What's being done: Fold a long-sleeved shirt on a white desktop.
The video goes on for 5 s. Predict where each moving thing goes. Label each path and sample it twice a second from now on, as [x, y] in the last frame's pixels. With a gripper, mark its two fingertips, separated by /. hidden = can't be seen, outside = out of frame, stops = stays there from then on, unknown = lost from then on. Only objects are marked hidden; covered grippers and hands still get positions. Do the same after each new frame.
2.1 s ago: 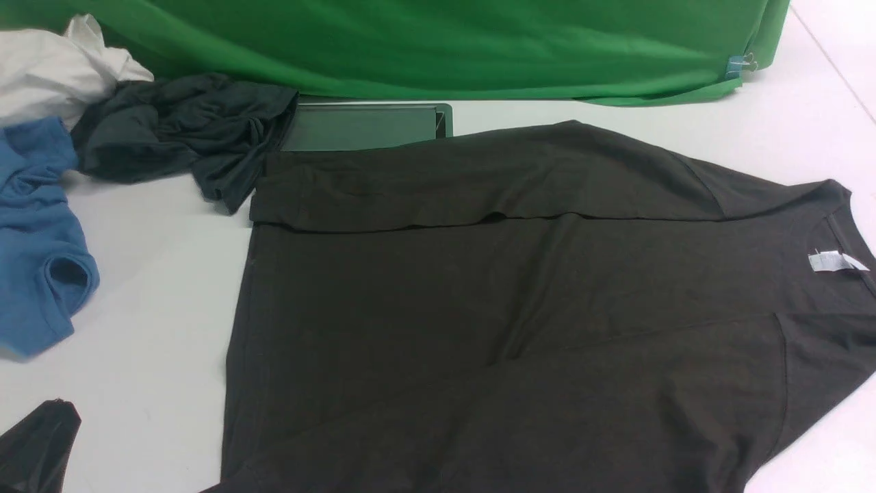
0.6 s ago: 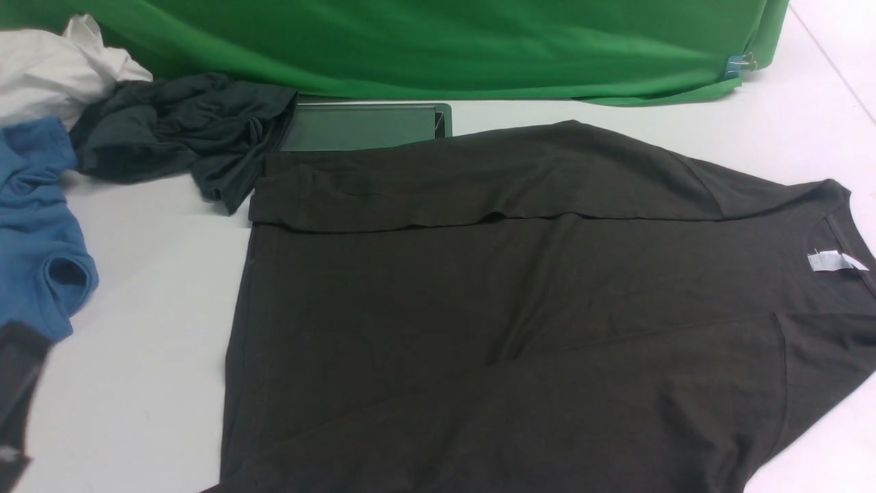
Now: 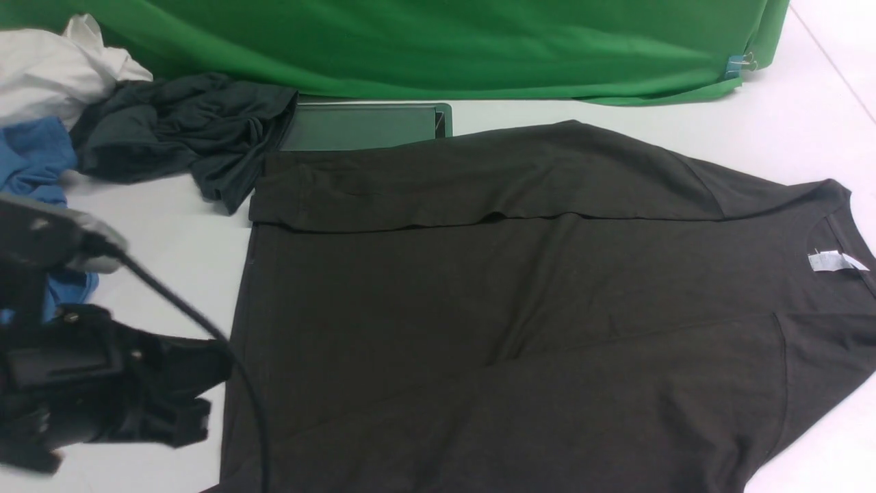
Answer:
robot's left gripper: [217, 359]/[219, 360] [298, 435]/[300, 437] [288, 465]/[290, 466] [251, 464]/[263, 477] [257, 460]/[271, 477] [258, 443]/[259, 444] [262, 434]/[281, 460] [268, 477]/[276, 492] [275, 489]/[277, 491] [280, 395]/[281, 397] [261, 312]/[263, 314]
robot's right gripper: outside outside outside [849, 383]/[866, 352] [834, 393]/[850, 354] [832, 394]/[850, 353] [832, 389]/[849, 349] [821, 397]/[838, 357] [821, 394]/[838, 353] [821, 392]/[838, 352] [834, 344]/[858, 313]

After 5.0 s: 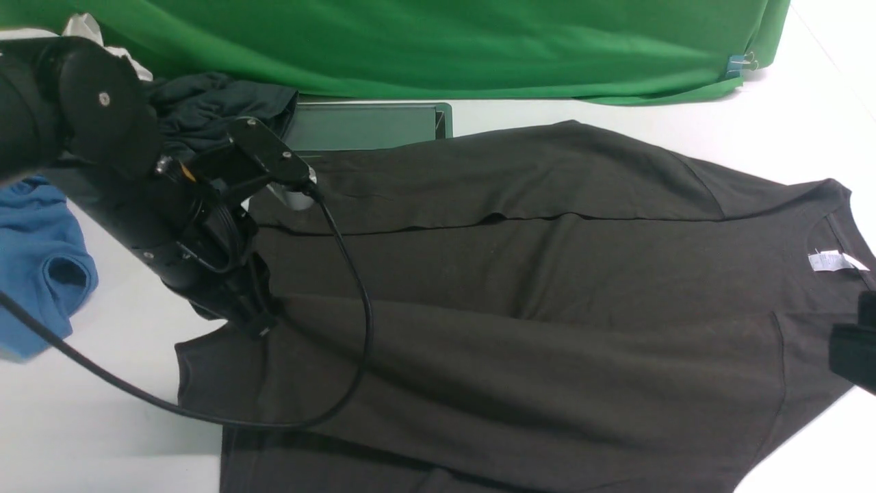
robot's left gripper: [261, 312]/[263, 314] [264, 284]/[265, 286] [261, 297]/[262, 299] [258, 298]/[259, 300] [256, 298]/[258, 300] [258, 302]/[259, 304] [255, 295]/[256, 297] [266, 258]/[268, 260] [272, 252]/[274, 255] [253, 224]/[286, 262] [272, 227]/[274, 239]
robot's right gripper: [834, 344]/[858, 313] [765, 351]/[790, 324] [731, 362]/[758, 337] [665, 353]/[685, 317] [659, 345]/[673, 323] [645, 342]/[667, 301] [660, 333]/[662, 330] [681, 318]/[683, 316] [669, 307]/[686, 285] [704, 308]/[742, 282] [681, 332]/[713, 302]

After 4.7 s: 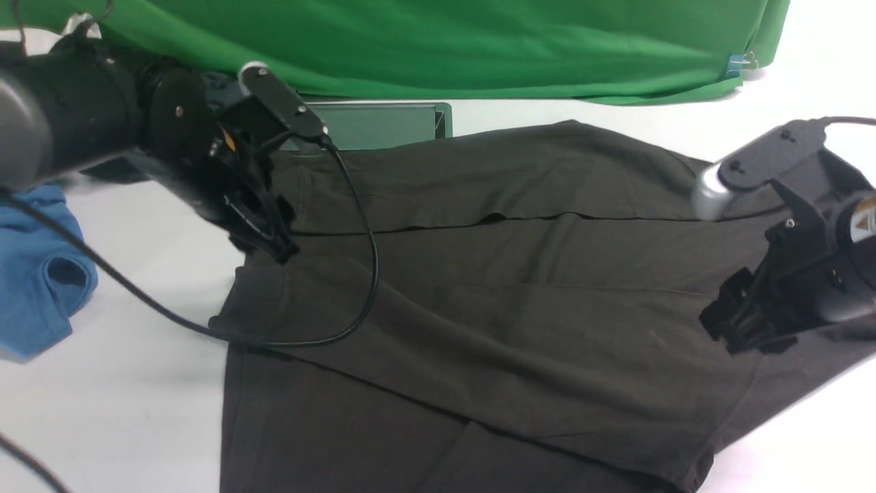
robot's left gripper: [258, 211]/[280, 238] [283, 202]/[289, 231] [287, 204]/[287, 243] [300, 198]/[299, 218] [283, 201]/[283, 204] [255, 169]/[255, 173] [265, 158]/[265, 162] [263, 137]/[264, 141] [260, 135]/[261, 139] [253, 154]/[254, 158] [223, 210]/[224, 214]
robot's right gripper: [710, 324]/[745, 300] [676, 325]/[708, 295] [673, 319]/[705, 289] [673, 318]/[705, 288] [649, 268]/[682, 239] [633, 235]/[649, 203] [533, 272]/[550, 215] [496, 234]/[515, 183] [522, 214]/[537, 181] [554, 195]/[555, 193] [562, 242]/[563, 241]

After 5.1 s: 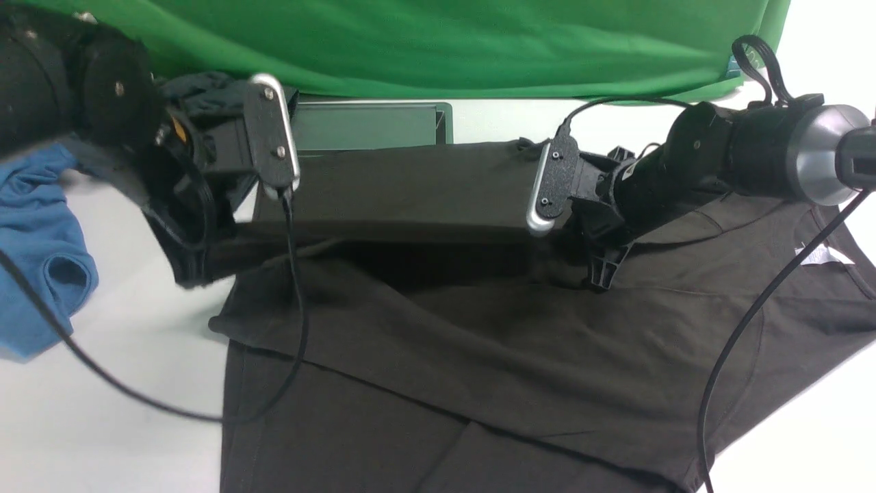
robot's left gripper: [222, 230]/[223, 234] [229, 328]/[229, 338] [237, 303]/[254, 369] outside outside outside outside outside outside outside outside
robot's right gripper: [565, 247]/[565, 246] [572, 279]/[578, 256] [606, 258]/[615, 221] [682, 238]/[689, 232] [716, 276]/[724, 267] [711, 265]/[722, 254] [718, 273]/[732, 261] [779, 395]/[840, 387] [718, 435]/[753, 391] [792, 414]/[792, 354] [782, 422]/[770, 367]

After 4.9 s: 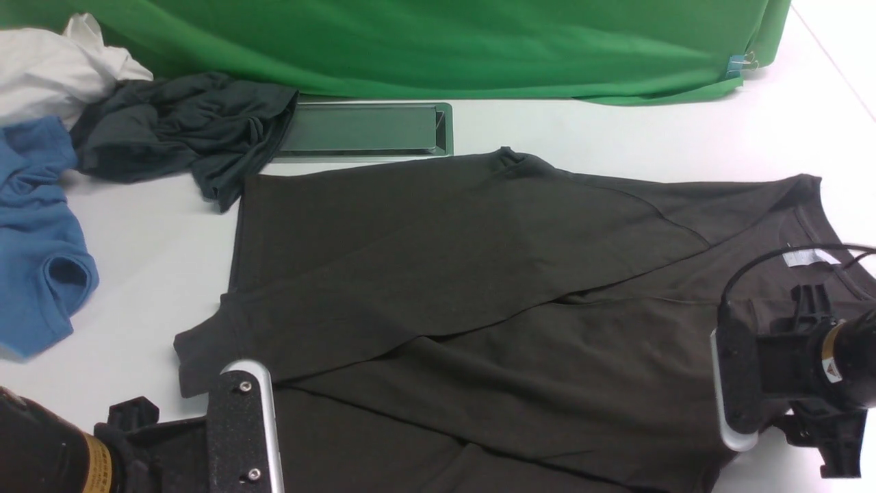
dark grey long-sleeved shirt: [506, 330] [506, 330] [524, 340] [520, 319] [504, 291] [501, 257] [508, 243] [512, 241] stops
robot's left gripper: outside outside outside [187, 382]/[189, 386] [179, 269]/[182, 272] [192, 199]/[195, 202] [216, 191]/[219, 193] [228, 162]/[241, 173] [257, 171]/[264, 175] [328, 268]/[330, 269] [324, 272]/[325, 273]
robot's right gripper: [786, 422]/[777, 366] [778, 408]/[772, 386] [832, 424]/[832, 420] [775, 347]/[775, 343] [740, 247]/[741, 244] [719, 173]/[720, 171] [694, 166]/[696, 163] [694, 158]/[723, 133] [599, 211]/[613, 164] [561, 228]/[573, 182] [563, 202]/[564, 198]

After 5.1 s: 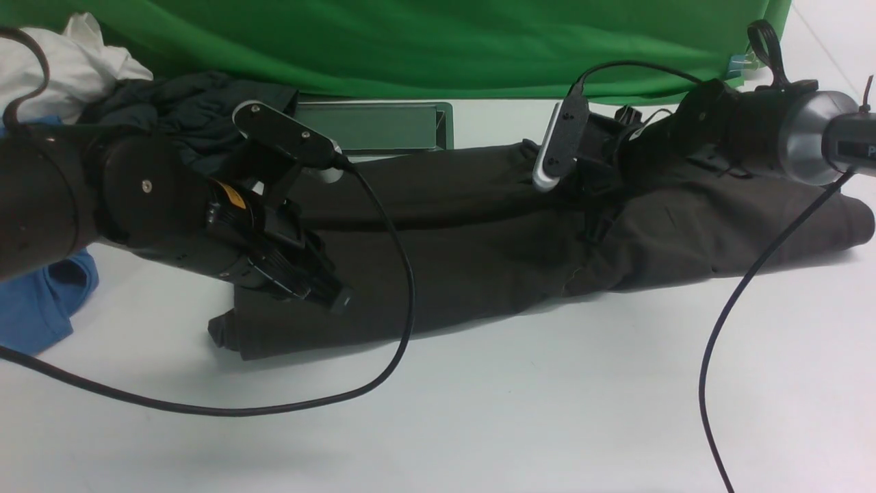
dark grey long-sleeved shirt: [515, 240] [515, 231] [513, 226] [512, 223] [512, 223] [512, 223] [512, 223] [512, 223] [510, 224] [521, 228] [580, 235]
robot's left gripper: [324, 273]/[325, 274] [322, 283]/[323, 284] [314, 299]/[316, 300] [317, 302]/[318, 303] [319, 315]/[320, 316] [314, 316]/[315, 317] [321, 307]/[322, 308] [323, 303]/[324, 304] [322, 302]/[323, 303] [289, 281]/[291, 283] [245, 260]/[247, 262]
robot's right gripper: [564, 195]/[565, 192] [569, 151]/[571, 148] [583, 114]/[615, 69] [610, 101]/[614, 100] [640, 151]/[641, 151] [747, 112]/[758, 111] [859, 172]/outside [813, 183]/[873, 188] [800, 196]/[834, 199] [838, 226]/[846, 226] outside

